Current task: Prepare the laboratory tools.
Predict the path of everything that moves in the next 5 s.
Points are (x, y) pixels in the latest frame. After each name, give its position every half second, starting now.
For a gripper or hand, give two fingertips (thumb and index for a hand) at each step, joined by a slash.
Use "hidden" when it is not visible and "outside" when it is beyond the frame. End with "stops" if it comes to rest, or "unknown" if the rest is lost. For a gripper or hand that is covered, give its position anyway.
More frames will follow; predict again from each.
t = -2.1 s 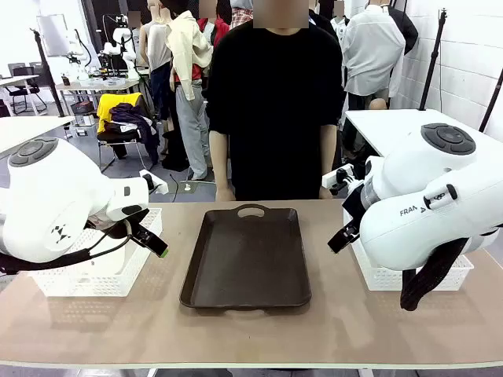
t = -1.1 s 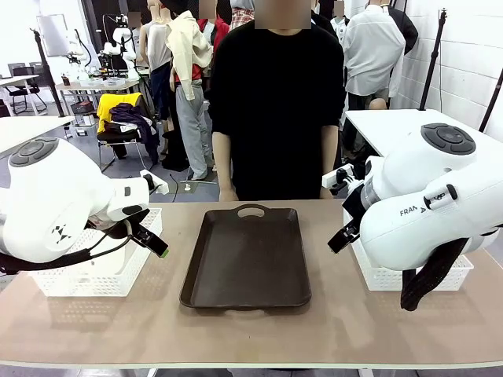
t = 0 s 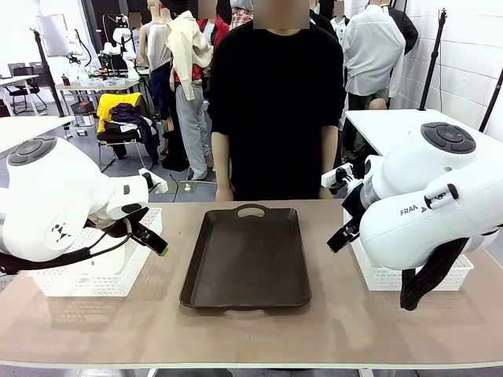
hand on the left: (233, 205)/(226, 214) (231, 205)/(226, 214) (233, 204)/(229, 213) (231, 204)/(226, 213) (230, 205)/(224, 214) (229, 205)/(223, 214) (230, 205)/(224, 214) (234, 200)/(229, 208) (238, 199)/(234, 206) (242, 199)/(239, 206) (239, 199)/(235, 207)
hand on the right: (320, 202)/(325, 211) (320, 202)/(325, 211) (321, 202)/(325, 211) (319, 202)/(324, 211) (318, 202)/(323, 211) (319, 202)/(324, 211) (339, 197)/(347, 200) (378, 148)/(394, 143) (385, 157)/(401, 162) (384, 180)/(398, 200) (380, 178)/(395, 199)
robot's left gripper: (166, 256)/(140, 240) (165, 250)/(140, 236) (127, 234)/(110, 226) (89, 233)/(80, 237) (61, 220)/(59, 233) (68, 211)/(69, 228) stops
robot's right gripper: (359, 230)/(333, 249) (359, 224)/(332, 242) (396, 196)/(371, 205) (445, 214)/(420, 213) (453, 221)/(429, 215) (453, 223)/(433, 211) stops

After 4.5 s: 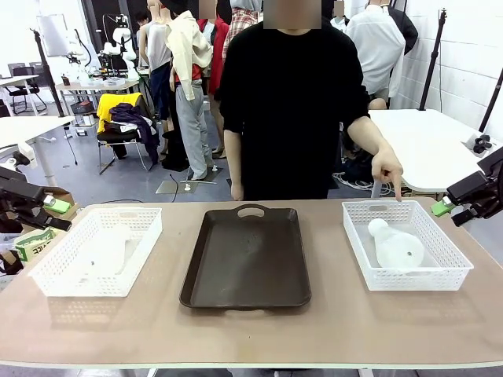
hand on the left: (242, 199)/(239, 206) (239, 199)/(235, 207) (235, 200)/(231, 207) stops
hand on the right: (384, 180)/(398, 200) (380, 178)/(395, 199) (376, 176)/(391, 197) (372, 174)/(386, 195) (369, 174)/(382, 194) (368, 174)/(380, 194) (360, 174)/(373, 191) (340, 183)/(352, 193) (326, 198)/(332, 205) stops
robot's right gripper: (454, 223)/(434, 213) (454, 223)/(435, 213) (454, 223)/(434, 212) (447, 189)/(422, 183) (411, 201)/(379, 205) (405, 217)/(373, 223) (399, 226)/(368, 230) (402, 231)/(371, 235) (396, 234)/(373, 237) stops

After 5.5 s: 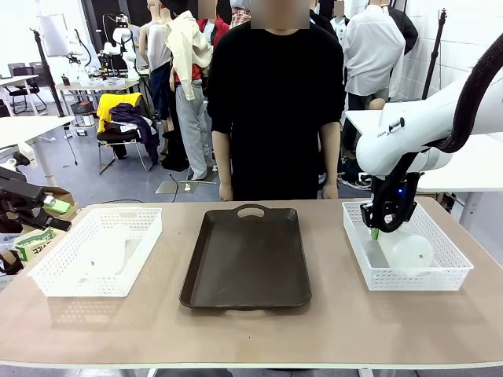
translucent white conical flask: (403, 247) (403, 247) (403, 247) (420, 240) (431, 229) (431, 212) (438, 205) stops
hand on the left: (232, 201)/(227, 209) (232, 201)/(227, 209) (232, 201)/(227, 209) (232, 201)/(227, 209) (232, 201)/(227, 209) (231, 202)/(226, 210) (232, 202)/(226, 210) (234, 199)/(228, 206) (239, 164)/(228, 163) (240, 179)/(229, 192) (237, 183)/(226, 199)
robot's right gripper: (392, 235)/(375, 237) (392, 235)/(375, 237) (392, 235)/(375, 237) (407, 226)/(389, 228) (429, 202)/(409, 203) (427, 185)/(407, 186) (432, 175)/(411, 177) stops

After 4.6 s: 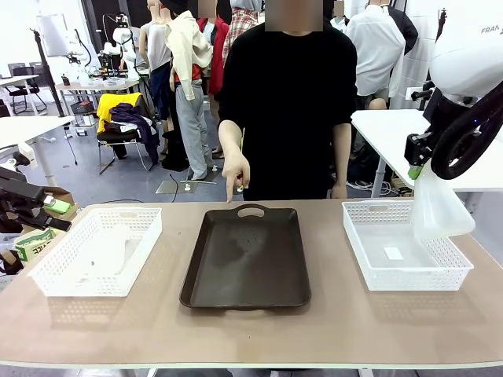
translucent white conical flask: (439, 205) (439, 205) (439, 205) (439, 205) (423, 196) (372, 181) (314, 183) (288, 195) (277, 206) (269, 215) (269, 215)
hand on the left: (240, 185)/(229, 202) (236, 182)/(225, 198) (233, 181)/(222, 197) (232, 181)/(222, 198) (232, 178)/(221, 193) (239, 170)/(239, 178) (240, 185)/(240, 188) (232, 182)/(222, 188) (222, 158)/(204, 168) (214, 140)/(189, 152) (213, 141)/(189, 155)
robot's right gripper: (434, 174)/(413, 176) (434, 174)/(413, 176) (434, 174)/(413, 176) (434, 174)/(413, 176) (424, 168)/(405, 172) (359, 146)/(345, 154) (293, 147)/(282, 156) (258, 182)/(250, 193) (246, 193)/(238, 203) stops

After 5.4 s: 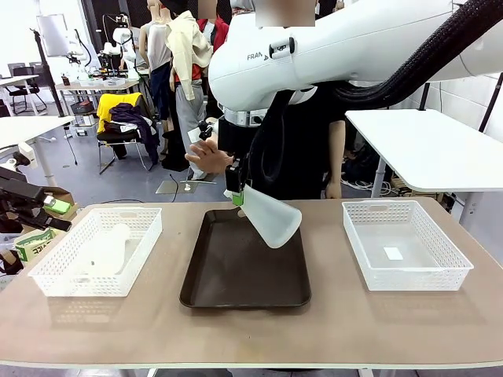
hand on the left: (212, 141)/(186, 156) (212, 143)/(185, 158) (212, 143)/(185, 159) (212, 143)/(185, 158) (212, 149)/(187, 163) (212, 170)/(196, 182) (213, 171)/(198, 183) (216, 172)/(202, 183) (224, 185)/(218, 200) (221, 179)/(214, 195) (224, 181)/(218, 193)

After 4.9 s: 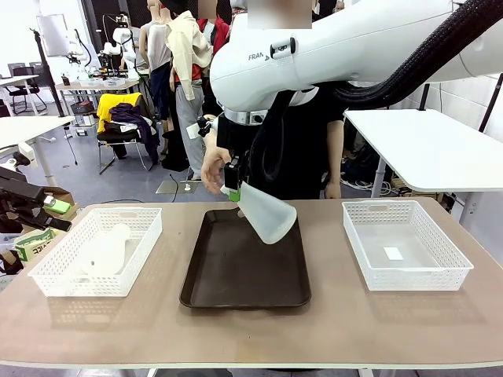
translucent white conical flask: (264, 211) (243, 209) (230, 204) (228, 207) (234, 214) (240, 222) stops
hand on the left: (222, 181)/(216, 193) (232, 184)/(227, 193) (232, 192)/(226, 200) (231, 197)/(225, 205) (231, 199)/(225, 207) (231, 200)/(226, 208) (231, 200)/(226, 208) (231, 200)/(226, 208) (231, 200)/(226, 208) (234, 202)/(229, 210) (237, 203)/(232, 210)
robot's right gripper: (241, 189)/(233, 199) (228, 186)/(222, 197) (211, 179)/(207, 189) (228, 181)/(223, 189) (239, 178)/(232, 186) (238, 197)/(231, 204) (237, 198)/(231, 205) (242, 192)/(232, 205) stops

